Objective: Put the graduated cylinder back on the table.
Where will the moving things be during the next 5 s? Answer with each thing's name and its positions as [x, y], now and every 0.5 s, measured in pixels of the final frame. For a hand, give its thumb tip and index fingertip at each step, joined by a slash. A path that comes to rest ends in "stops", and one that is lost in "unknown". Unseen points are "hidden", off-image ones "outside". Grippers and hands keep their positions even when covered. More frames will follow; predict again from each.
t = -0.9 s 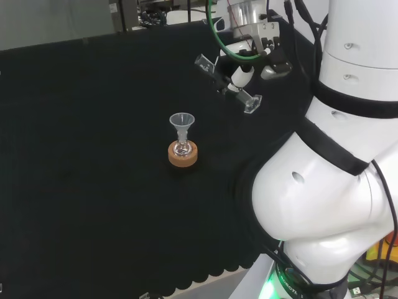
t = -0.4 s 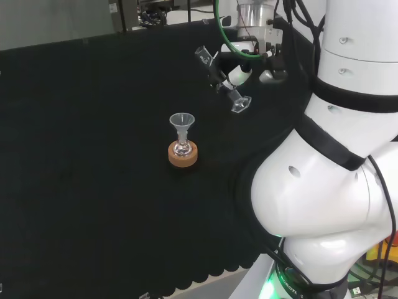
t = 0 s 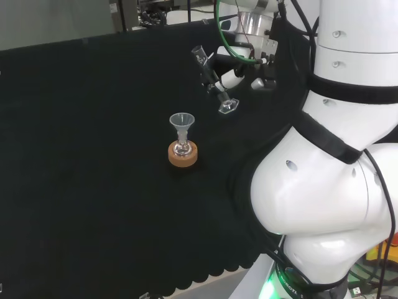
clear glass graduated cylinder: [213, 79] [200, 79] [196, 79] [195, 78] [196, 78] [198, 78] [197, 80] [201, 83] stops
five-fingered robot hand: [211, 88]/[205, 74] [197, 88]/[191, 74] [192, 87]/[187, 75] [190, 86]/[186, 75] [191, 86]/[188, 74] [192, 86]/[189, 74] [192, 88]/[188, 77] [195, 91]/[192, 79] [196, 91]/[189, 78] [198, 90]/[190, 72] [206, 82]/[201, 64]

